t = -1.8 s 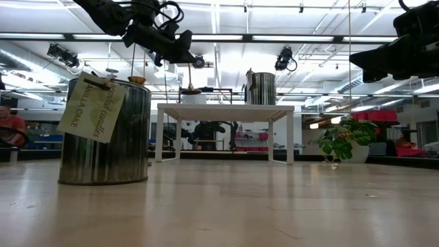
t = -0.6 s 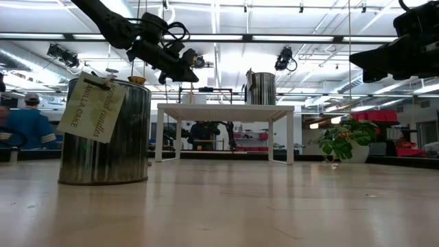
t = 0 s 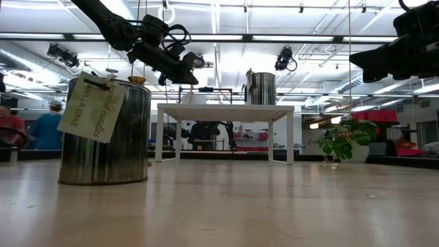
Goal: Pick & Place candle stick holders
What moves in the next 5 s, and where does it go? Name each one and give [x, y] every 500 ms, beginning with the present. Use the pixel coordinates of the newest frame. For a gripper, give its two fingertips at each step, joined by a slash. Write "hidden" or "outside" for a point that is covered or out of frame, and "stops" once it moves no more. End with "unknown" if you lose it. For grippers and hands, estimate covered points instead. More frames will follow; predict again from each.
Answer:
robot's left gripper: [197, 82]/[198, 82] [198, 82]/[198, 81] [198, 80]/[199, 79] [198, 80]/[200, 79] [196, 81]/[201, 78] [193, 84]/[200, 80] [187, 79]/[193, 76] [186, 67]/[191, 61] [175, 62]/[176, 54] [165, 58]/[164, 50] [164, 40]/[157, 29]

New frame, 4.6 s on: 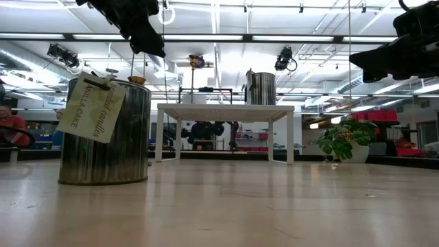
robot's left gripper: [164, 56]/[162, 47] [164, 36]/[155, 24] [151, 7]/outside outside [131, 11]/outside [134, 32]/[61, 0] [123, 46]/[34, 15] [126, 42]/[39, 17] [132, 68]/[46, 47] [146, 86]/[71, 71] [146, 93]/[71, 79]

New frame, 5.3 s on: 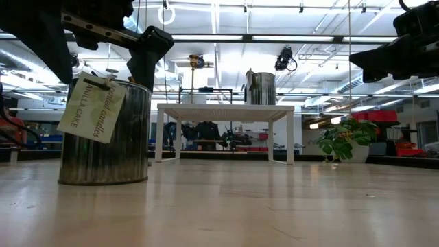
silver candle tin with paper tag: [106, 132] [100, 132] [101, 132] [103, 132] [105, 132] [107, 132] [107, 132] [104, 130] [144, 74] [199, 23] [205, 31]
robot's left gripper: [145, 92]/[67, 79] [143, 94]/[65, 83] [141, 94]/[60, 83] [142, 98]/[62, 90] [145, 100]/[66, 92] [148, 112]/[68, 105] [146, 112]/[69, 105] [145, 112]/[69, 102] [173, 71]/[112, 51] [213, 19]/outside [214, 29]/[192, 7]

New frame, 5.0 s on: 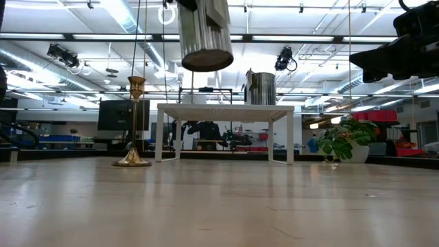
silver candle tin with paper tag: [205, 32] [203, 61] [200, 67] [198, 76] [201, 89] stops
robot's left gripper: [214, 31]/[191, 9] [207, 58]/[198, 45] [200, 64]/[199, 55] [196, 71]/[200, 64] [201, 85]/[203, 81] [203, 85]/[202, 82] [200, 84]/[200, 82] [205, 72]/[205, 66] [199, 59]/[200, 51] [186, 74]/[185, 68] [186, 87]/[185, 84]

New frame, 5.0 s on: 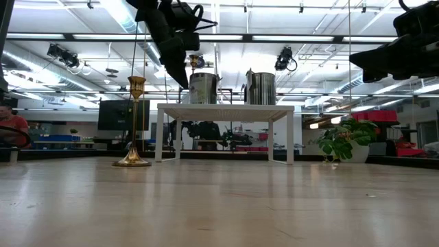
silver candle tin with paper tag: [203, 90] [211, 90] [212, 90] [214, 90] [215, 91] [216, 91] [219, 91] [222, 91] [226, 91] stops
robot's left gripper: [186, 87]/[185, 84] [195, 86]/[195, 84] [193, 87]/[193, 85] [201, 81]/[201, 80] [210, 75]/[210, 75] [200, 83]/[200, 82] [199, 88]/[199, 88] [204, 85]/[204, 85] [212, 79]/[212, 79] stops

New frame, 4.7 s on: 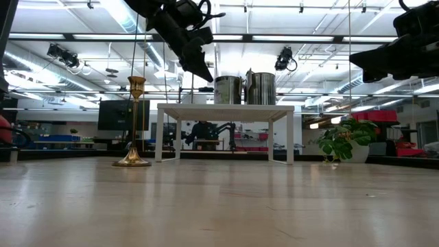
robot's left gripper: [211, 80]/[211, 80] [211, 80]/[211, 80] [211, 81]/[211, 81] [214, 89]/[214, 89] [220, 85]/[220, 85] [215, 80]/[215, 80] [211, 71]/[211, 71] [196, 66]/[196, 66] [169, 66]/[169, 66] [161, 50]/[161, 50] [143, 60]/[143, 60]

